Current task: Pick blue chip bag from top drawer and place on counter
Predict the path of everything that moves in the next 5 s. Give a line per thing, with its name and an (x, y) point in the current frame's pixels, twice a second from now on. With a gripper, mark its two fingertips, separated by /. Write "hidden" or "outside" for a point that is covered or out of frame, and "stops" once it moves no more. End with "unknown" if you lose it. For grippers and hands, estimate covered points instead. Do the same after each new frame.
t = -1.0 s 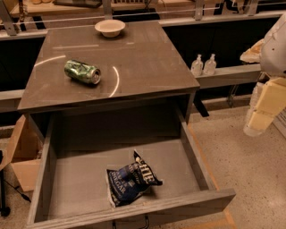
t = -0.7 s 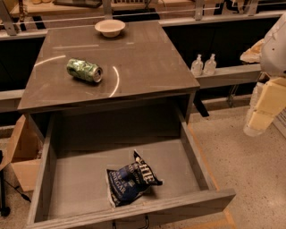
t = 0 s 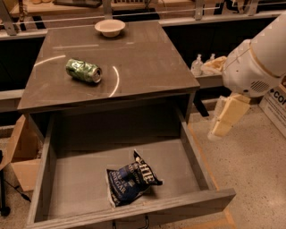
blue chip bag: (131, 181) (131, 181) (131, 181) (131, 181) (131, 181) (131, 181) (131, 181) (131, 180) (131, 180) (148, 160) (165, 139)
robot gripper: (202, 68)/(213, 138) (173, 78)/(188, 145) (156, 89)/(175, 154) (141, 104)/(164, 165) (129, 118)/(155, 175) (121, 129)/(148, 186) (113, 141)/(141, 195) (118, 153)/(137, 190) (124, 165)/(133, 186) (142, 147)/(148, 165) (160, 128)/(163, 144)

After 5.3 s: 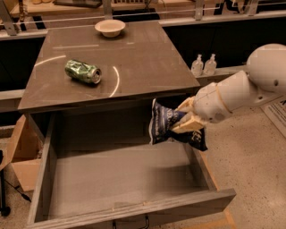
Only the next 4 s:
blue chip bag: (176, 125) (167, 94) (153, 69) (140, 53) (132, 49) (125, 45) (124, 46) (126, 48) (127, 49)
robot gripper: (172, 115)/(172, 130) (165, 83)/(163, 97) (153, 58)/(148, 70) (140, 43)/(135, 54) (132, 40)/(127, 50) (124, 38)/(120, 46) (129, 38)/(123, 52) (141, 39)/(132, 63) (180, 44)/(151, 76)

